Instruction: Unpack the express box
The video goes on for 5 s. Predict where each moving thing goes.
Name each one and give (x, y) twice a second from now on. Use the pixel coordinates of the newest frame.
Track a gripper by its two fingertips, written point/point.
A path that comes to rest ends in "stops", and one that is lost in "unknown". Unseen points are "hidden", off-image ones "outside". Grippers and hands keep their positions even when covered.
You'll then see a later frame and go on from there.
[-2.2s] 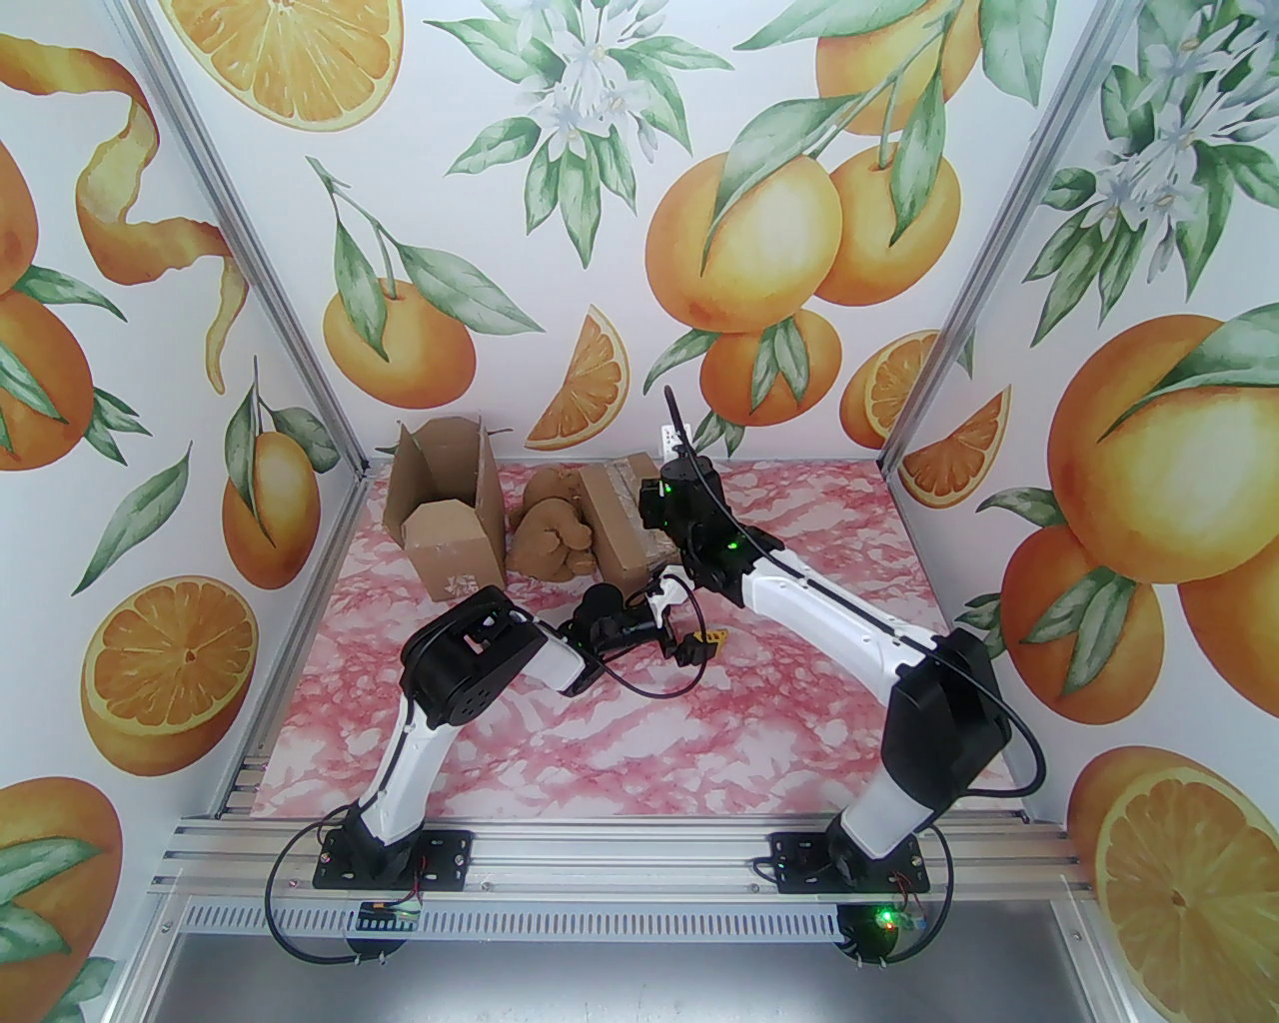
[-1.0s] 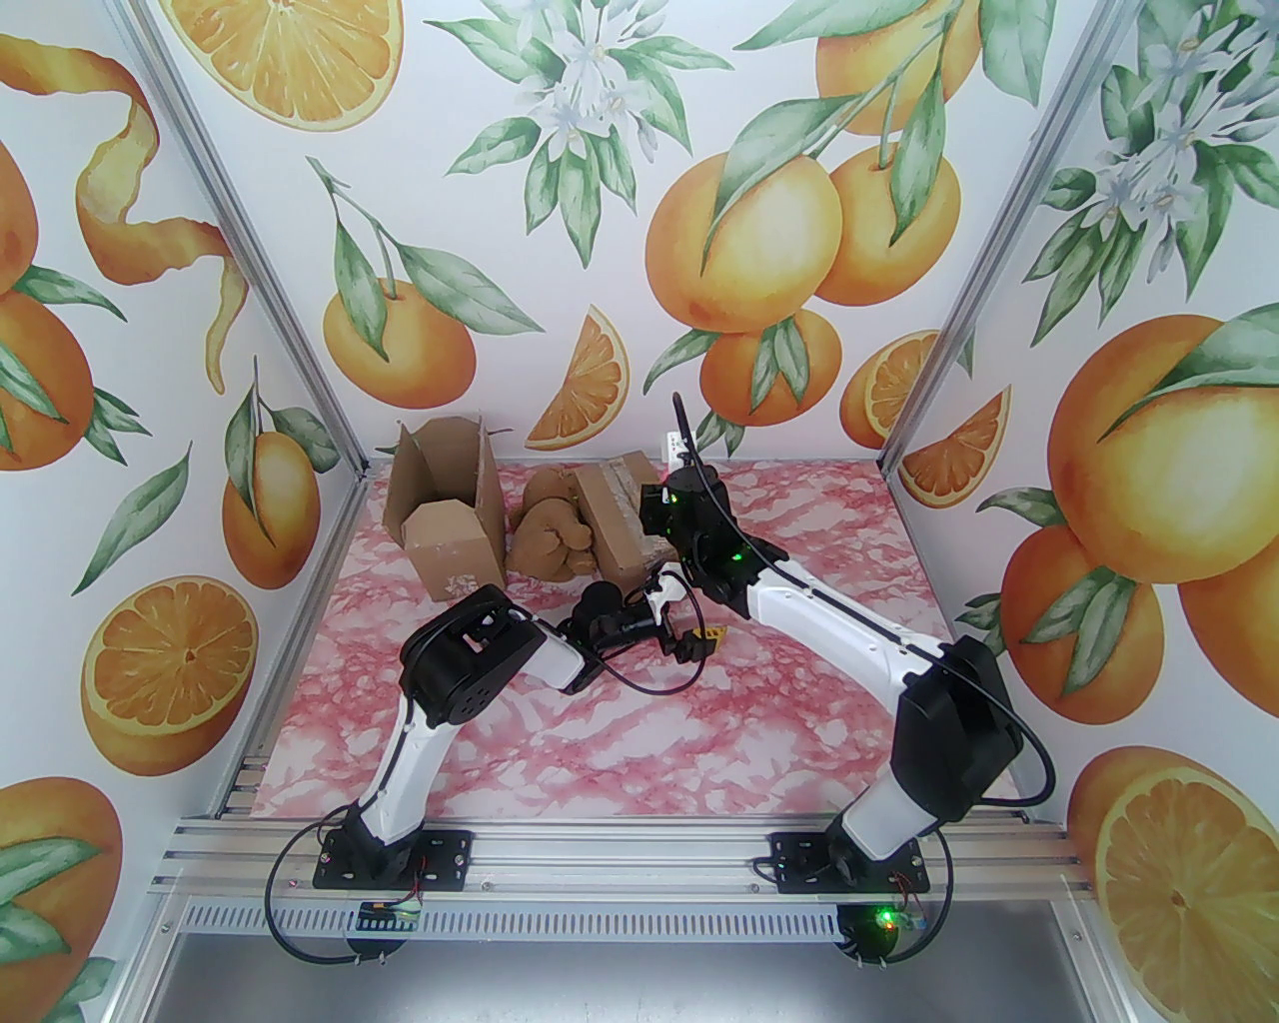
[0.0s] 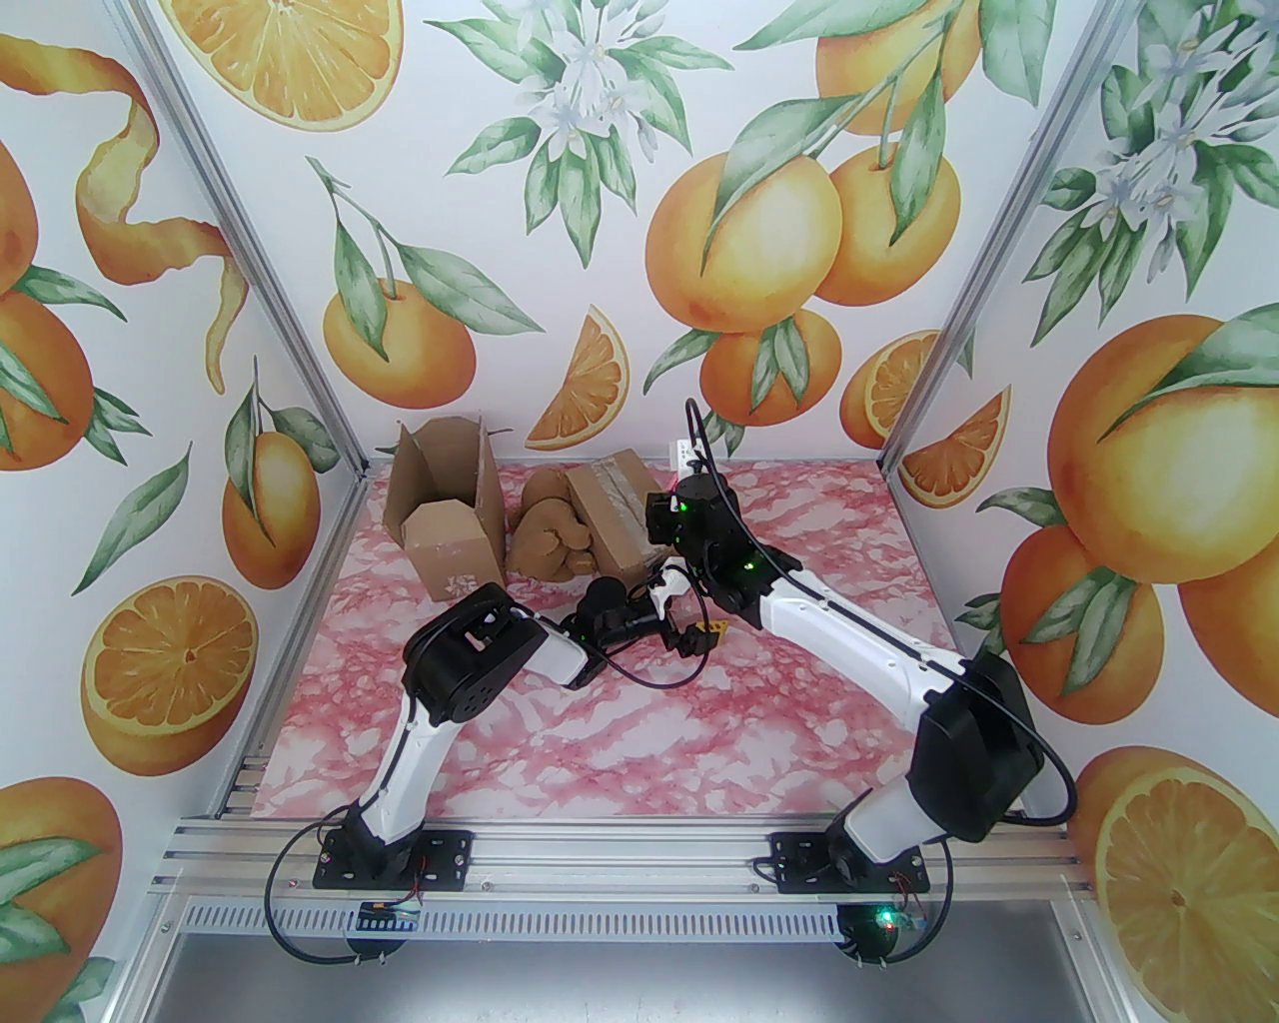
left gripper: (727, 627)/(697, 575) (725, 623)/(695, 571) (723, 621)/(693, 569) (709, 613)/(685, 561) stops
right gripper: (652, 500)/(664, 500) (653, 504)/(665, 504) (655, 505)/(668, 505) (642, 480)/(656, 480) (642, 476)/(655, 476) (642, 473)/(655, 473) (642, 470)/(655, 470) (643, 474)/(658, 474) (645, 481)/(659, 481) (647, 485)/(661, 485) (660, 478)/(674, 478)

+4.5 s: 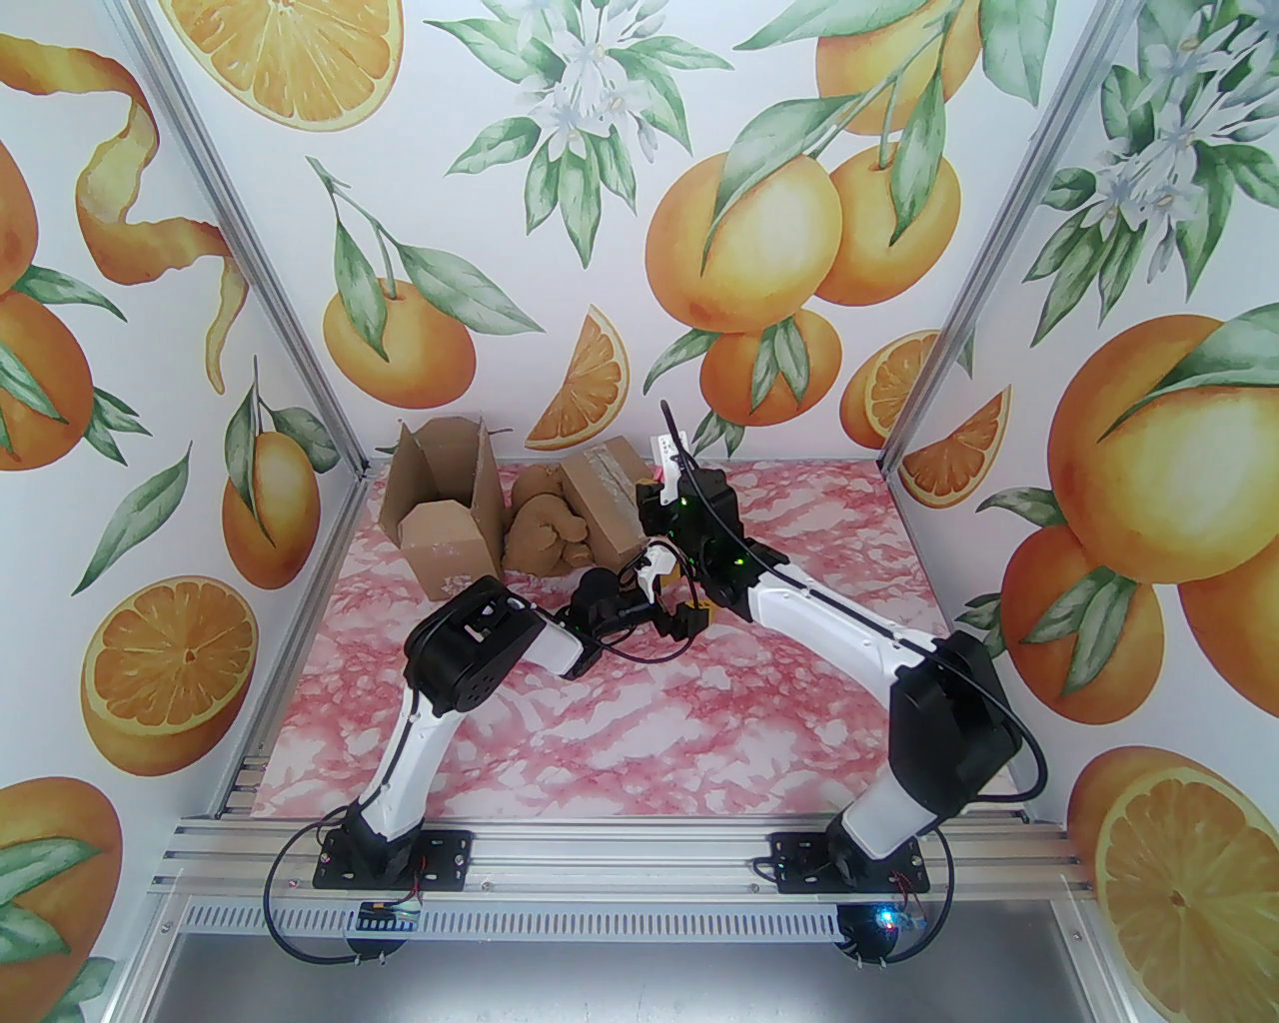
taped cardboard box: (616, 505) (618, 505) (622, 509) (625, 515) (627, 517) (627, 512) (630, 523) (634, 534) stops
brown teddy bear: (546, 526) (546, 526) (546, 526) (546, 526) (546, 526) (546, 526) (538, 533) (529, 541) stops
pink utility knife: (658, 475) (670, 468) (717, 462) hidden hidden hidden hidden hidden hidden hidden (748, 480)
left gripper: (713, 607)/(687, 555) (709, 605)/(685, 553) (712, 589)/(692, 535) (682, 516)/(663, 470) (637, 455)/(618, 421) (610, 464)/(596, 436) (607, 492)/(593, 462) (605, 523)/(589, 490) (632, 562)/(617, 522) (702, 614)/(692, 558) (741, 637)/(733, 573)
right gripper: (647, 486)/(661, 486) (660, 478)/(674, 478) (705, 472)/(719, 472) (711, 513)/(723, 513) (688, 550)/(698, 550) (679, 531)/(690, 531) (692, 527)/(701, 524) (705, 522)/(712, 516) (724, 513)/(728, 504) (750, 497)/(750, 486) (762, 482)/(760, 470)

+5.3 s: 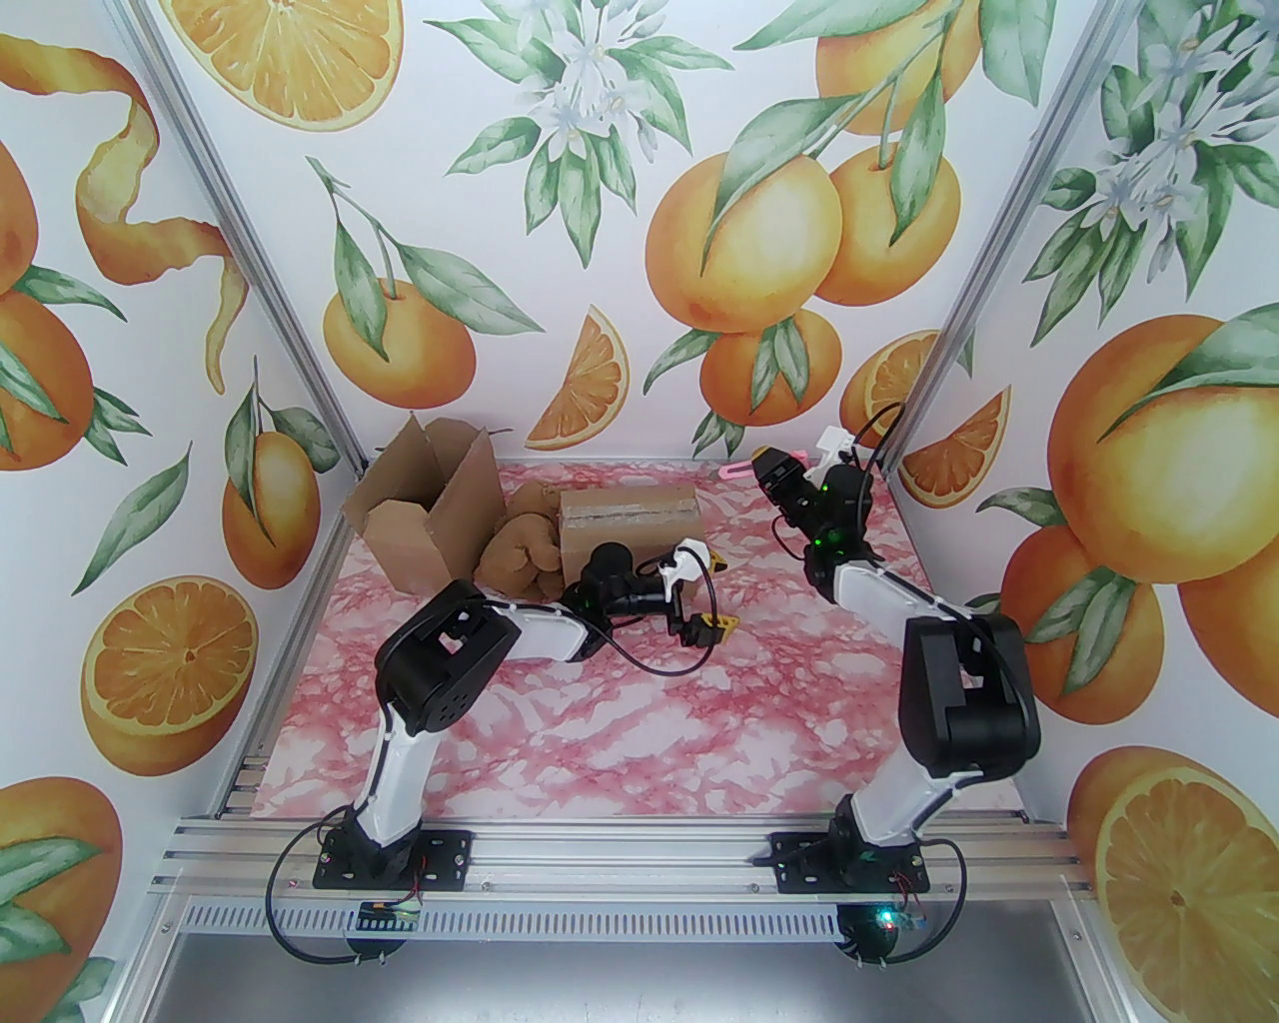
taped cardboard box: (630, 539) (632, 537) (632, 537) (632, 537) (632, 535) (628, 538) (624, 539) (632, 534) (659, 507) (678, 503) (686, 512)
pink utility knife: (737, 472) (732, 484) (736, 492) (739, 498) (735, 503) (727, 511) (721, 521) (725, 523) (726, 525) (737, 521) (765, 521)
left gripper: (735, 623)/(725, 563) (723, 609)/(713, 557) (723, 610)/(713, 559) (722, 611)/(712, 562) (717, 615)/(707, 567) (709, 625)/(699, 577) (703, 630)/(695, 582) (707, 627)/(703, 579) (706, 621)/(701, 576) (710, 613)/(703, 570) (703, 558)/(691, 519)
right gripper: (757, 474)/(755, 462) (754, 488)/(754, 476) (760, 499)/(761, 485) (761, 508)/(764, 493) (755, 514)/(759, 500) (747, 521)/(751, 507) (742, 531)/(746, 517) (747, 533)/(751, 519) (748, 533)/(751, 519) (759, 529)/(763, 515) (788, 529)/(791, 515)

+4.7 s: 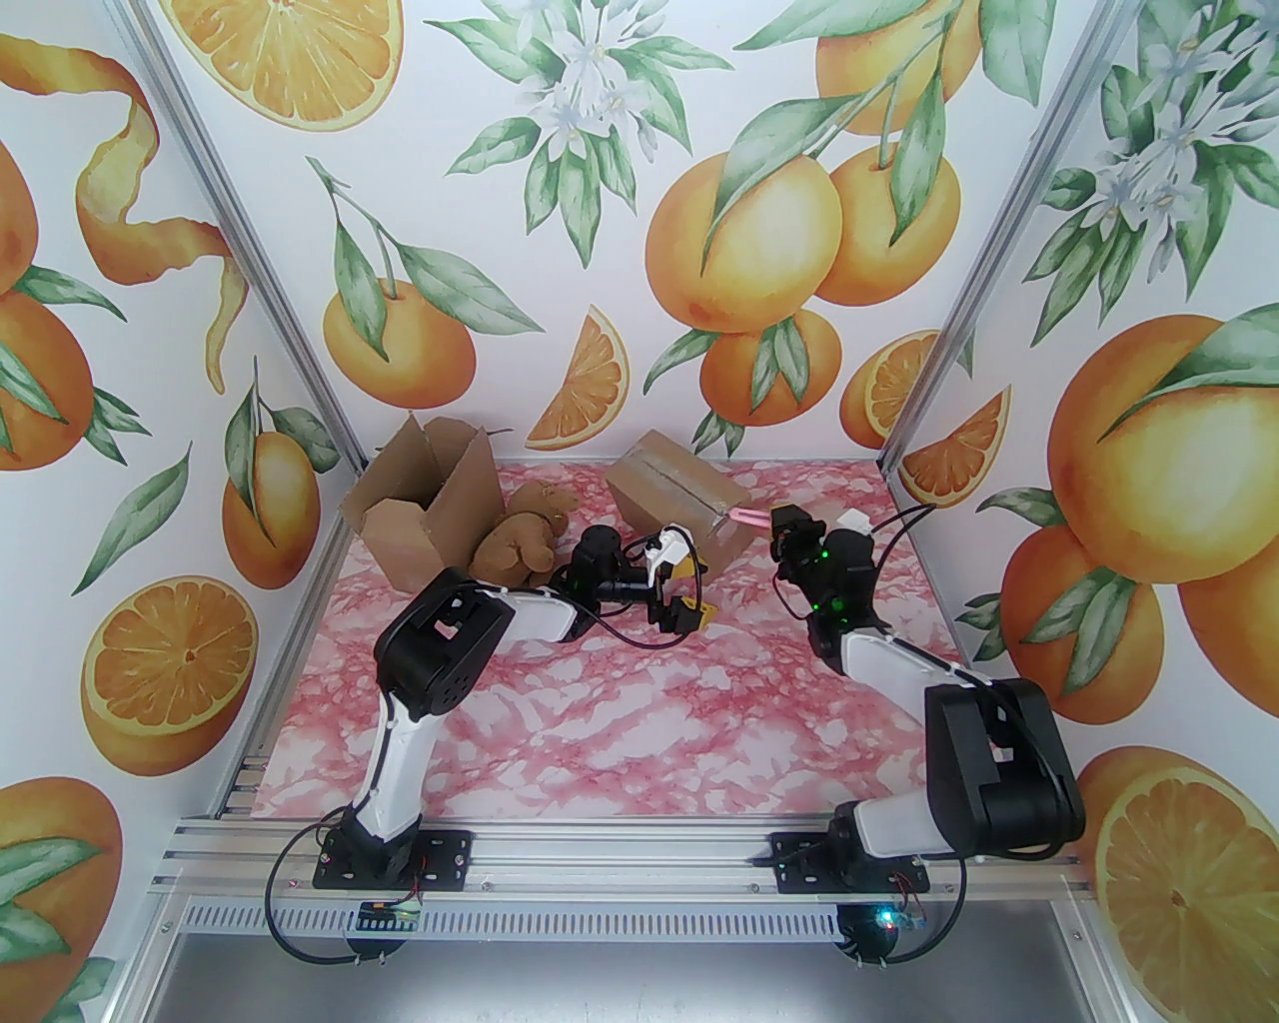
taped cardboard box: (683, 504) (688, 517) (691, 530) (691, 530) (675, 526) (689, 537) (705, 549) (693, 548) stops
pink utility knife: (747, 518) (776, 524) (809, 531) (765, 611) hidden hidden (791, 543) hidden hidden hidden (754, 471)
left gripper: (713, 609)/(705, 567) (696, 523)/(681, 485) (679, 438)/(655, 406) (656, 481)/(640, 451) (632, 526)/(615, 493) (644, 513)/(623, 482) (664, 499)/(638, 471) (679, 547)/(656, 516) (705, 586)/(689, 548) (717, 608)/(709, 563) (727, 624)/(724, 566)
right gripper: (769, 526)/(773, 511) (800, 532)/(803, 518) (835, 539)/(837, 526) (775, 607)/(770, 597) (742, 524)/(738, 514) (767, 525)/(763, 515) (789, 546)/(785, 536) (739, 549)/(735, 539) (696, 508)/(692, 498) (688, 469)/(684, 460) (761, 463)/(755, 455)

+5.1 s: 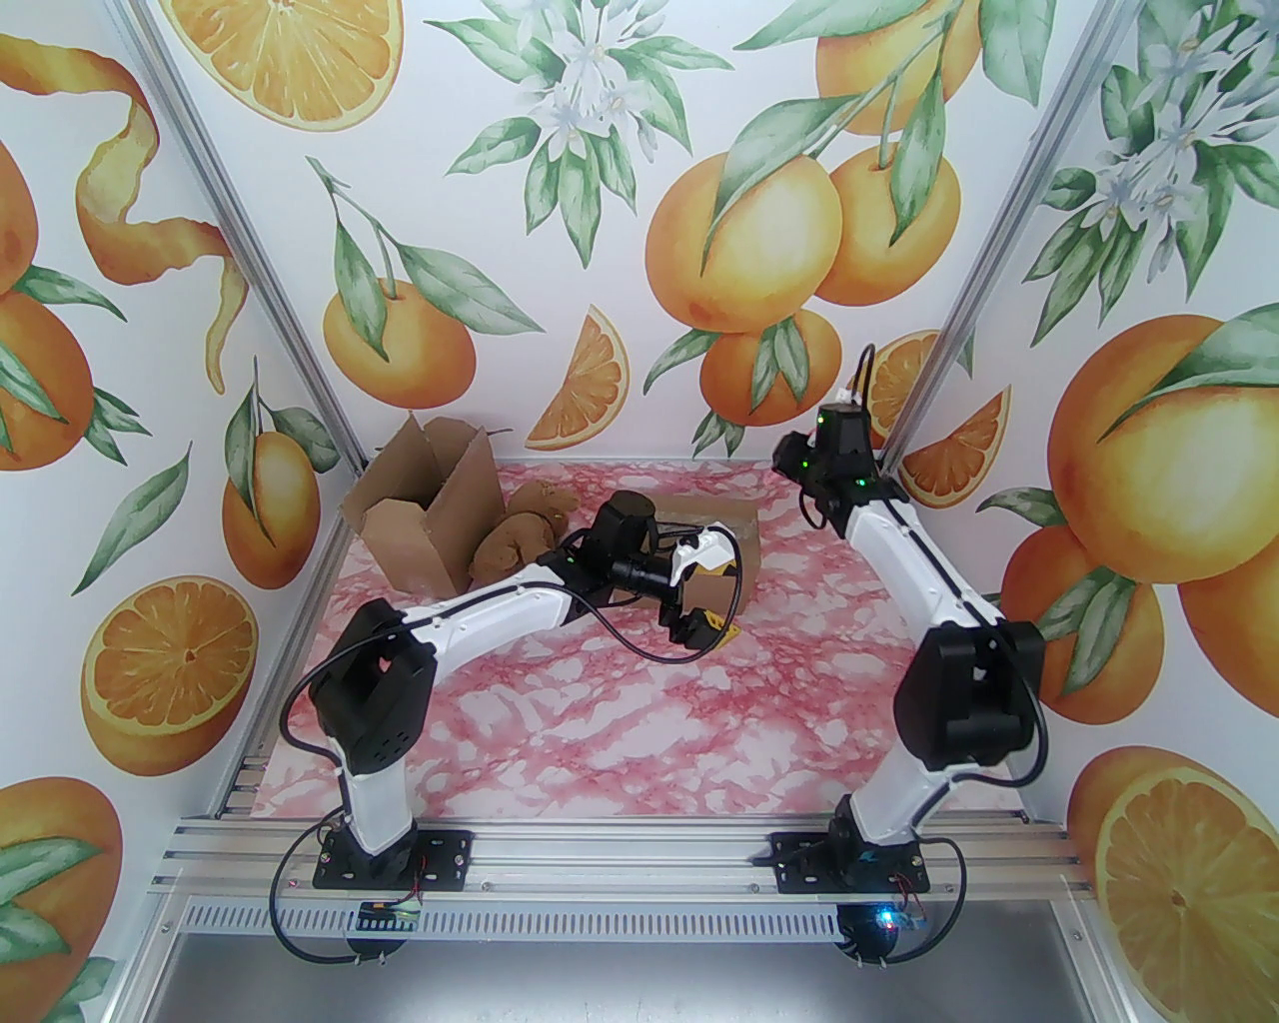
taped cardboard box: (690, 553) (685, 551) (646, 549) (643, 549) (643, 549) (643, 549) (643, 549) (643, 549) (643, 549) (643, 548) (646, 537)
pink utility knife: (777, 480) (771, 539) (732, 539) (777, 526) (767, 512) (754, 516) stops
left gripper: (735, 633)/(731, 571) (769, 635)/(759, 573) (771, 635)/(759, 575) (742, 639)/(741, 591) (731, 643)/(723, 595) (731, 637)/(723, 591) (731, 631)/(723, 587) (731, 631)/(724, 588) (730, 630)/(726, 589) (724, 625)/(721, 586) (717, 623)/(716, 587)
right gripper: (783, 472)/(777, 464) (779, 533)/(773, 526) (739, 531)/(733, 522) (793, 531)/(791, 519) (789, 522)/(793, 508) (776, 525)/(780, 511) stops

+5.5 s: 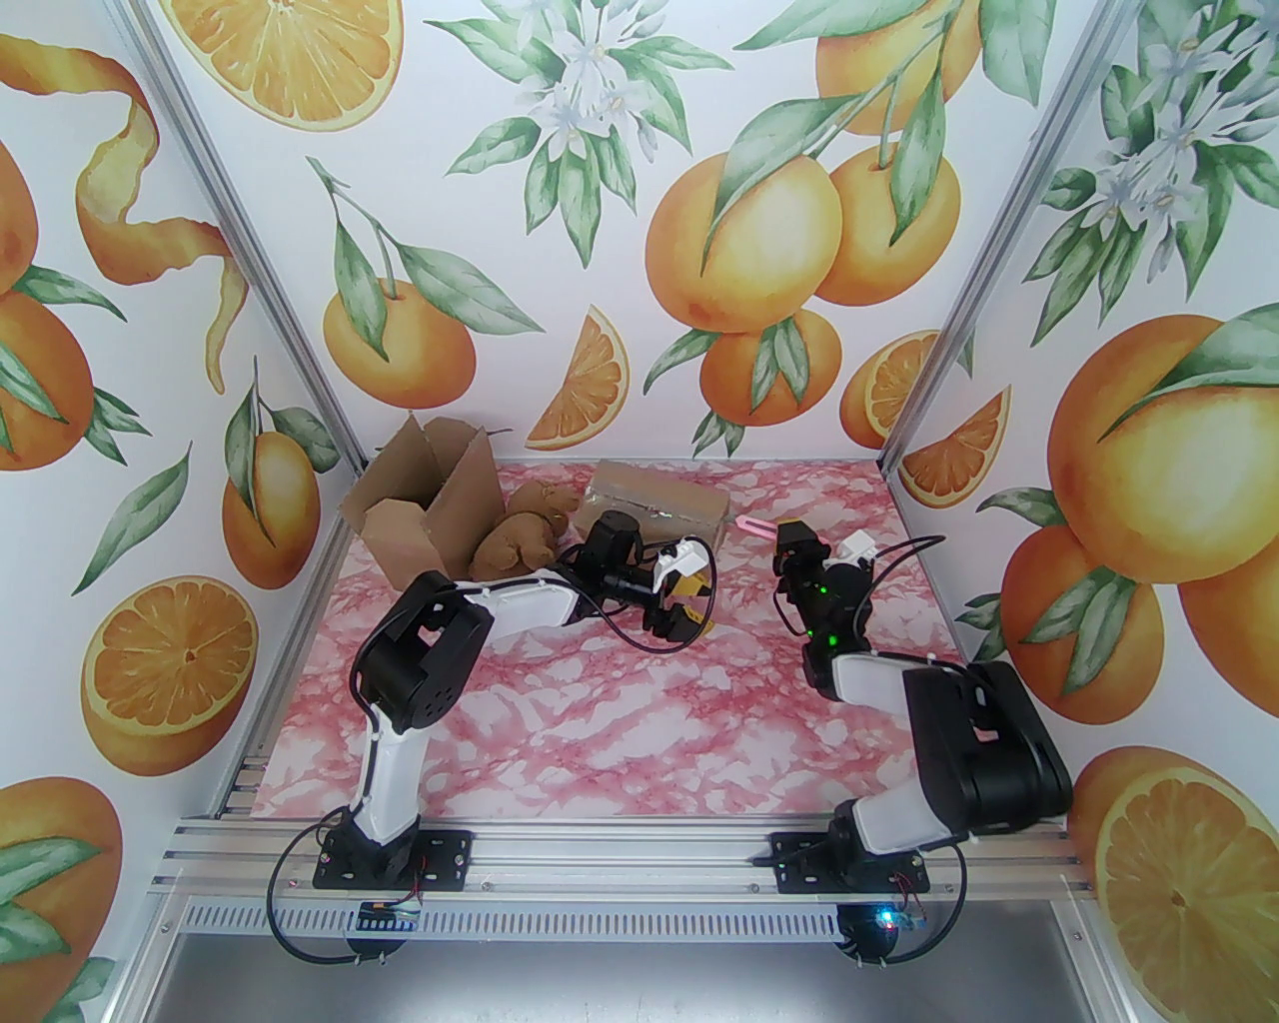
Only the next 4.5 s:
pink utility knife: (755, 527) (753, 527) (751, 526) (749, 526) (744, 508) (739, 493) stops
left gripper: (709, 623)/(709, 589) (702, 566)/(697, 531) (695, 508)/(686, 472) (687, 450)/(674, 414) (664, 464)/(650, 430) (646, 475)/(632, 444) stops
right gripper: (775, 539)/(781, 526) (774, 537)/(779, 523) (773, 535)/(777, 521) (771, 533)/(775, 519) (766, 515)/(768, 501) (761, 499)/(761, 485) stops

